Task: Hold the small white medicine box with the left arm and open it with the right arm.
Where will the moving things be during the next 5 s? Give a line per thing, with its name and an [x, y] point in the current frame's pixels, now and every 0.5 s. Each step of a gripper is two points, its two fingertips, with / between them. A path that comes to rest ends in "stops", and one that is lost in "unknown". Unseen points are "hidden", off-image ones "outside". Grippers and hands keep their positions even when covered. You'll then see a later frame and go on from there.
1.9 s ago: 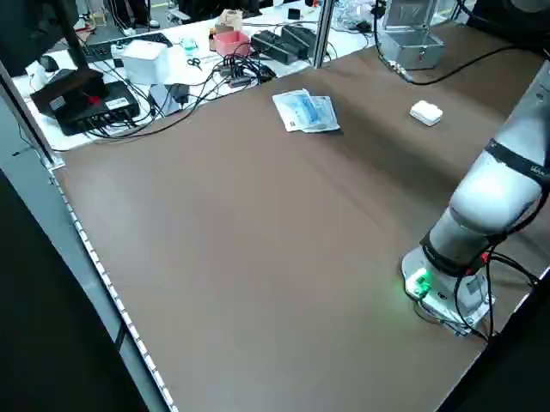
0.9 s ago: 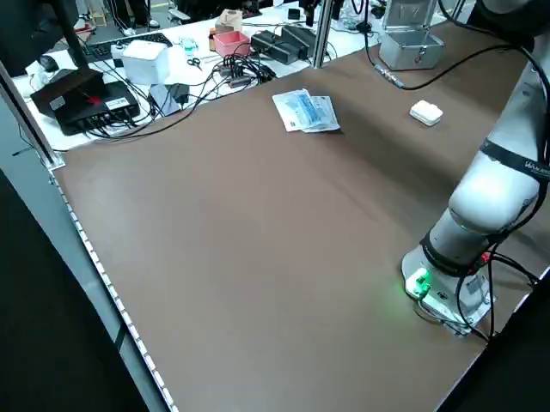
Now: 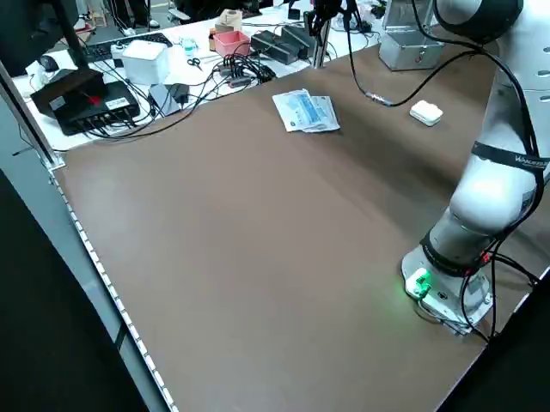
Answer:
left gripper: [321, 46]/[356, 34] [325, 53]/[353, 43] [333, 67]/[357, 56] [342, 83]/[363, 70] [351, 99]/[370, 84] [366, 108]/[383, 91] [384, 114]/[399, 95] [400, 120]/[413, 98] [412, 123]/[422, 100] [418, 123]/[425, 100] [420, 122]/[427, 101]
right gripper: outside outside outside outside [481, 47]/[490, 50] [478, 54]/[487, 57] [474, 63]/[482, 66] [468, 72]/[477, 76] [460, 82]/[468, 86] [453, 90]/[460, 94] [449, 96]/[454, 99]

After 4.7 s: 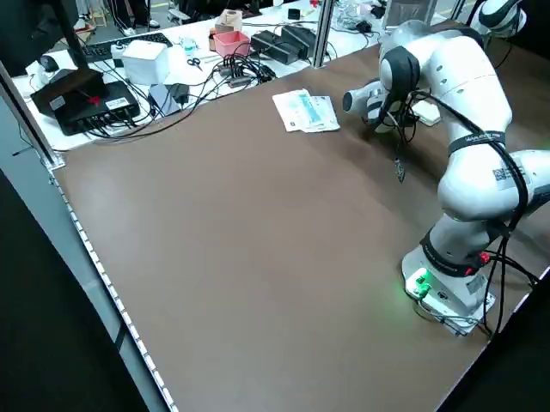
right gripper: [451, 93]/[457, 96] [447, 97]/[453, 100] [444, 102]/[448, 104] [443, 104]/[447, 106] [441, 106]/[445, 108] [440, 108]/[443, 110] stops

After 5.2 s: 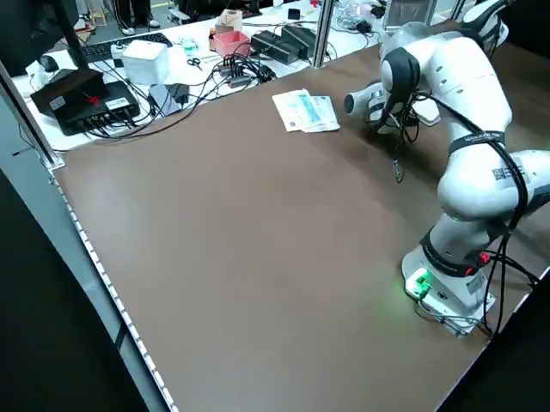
left gripper: [420, 118]/[427, 105] [420, 118]/[427, 105] [420, 118]/[427, 105] [420, 119]/[427, 104] [420, 120]/[427, 103] [417, 121]/[424, 102] [414, 123]/[421, 100] [400, 125]/[410, 103] [386, 127]/[400, 108] [372, 130]/[389, 115] [351, 120]/[375, 109]
right gripper: [436, 106]/[439, 109] [434, 105]/[438, 107] [433, 103]/[437, 106] [432, 102]/[436, 105] [431, 101]/[435, 104] [430, 101]/[434, 103] [429, 100]/[432, 103] [426, 102]/[429, 104] [423, 109]/[426, 111] [420, 118]/[423, 120] [418, 122]/[422, 124]

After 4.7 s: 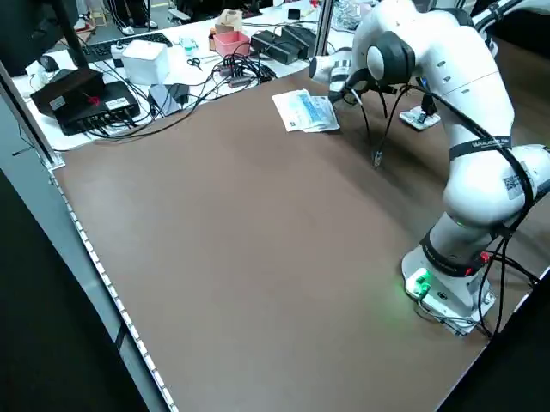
left gripper: [368, 130]/[386, 118] [343, 114]/[370, 104] [318, 98]/[354, 91] [303, 89]/[340, 83] [306, 95]/[332, 83] [308, 95]/[325, 81] [301, 74]/[319, 63] [294, 55]/[314, 47] [290, 49]/[312, 41] [287, 44]/[310, 36] outside
right gripper: [418, 121]/[422, 123] [418, 123]/[421, 124] [417, 124]/[421, 126] [417, 124]/[420, 126] [416, 121]/[420, 123] [416, 113]/[419, 115] [416, 86]/[419, 87] [416, 60]/[419, 62] stops

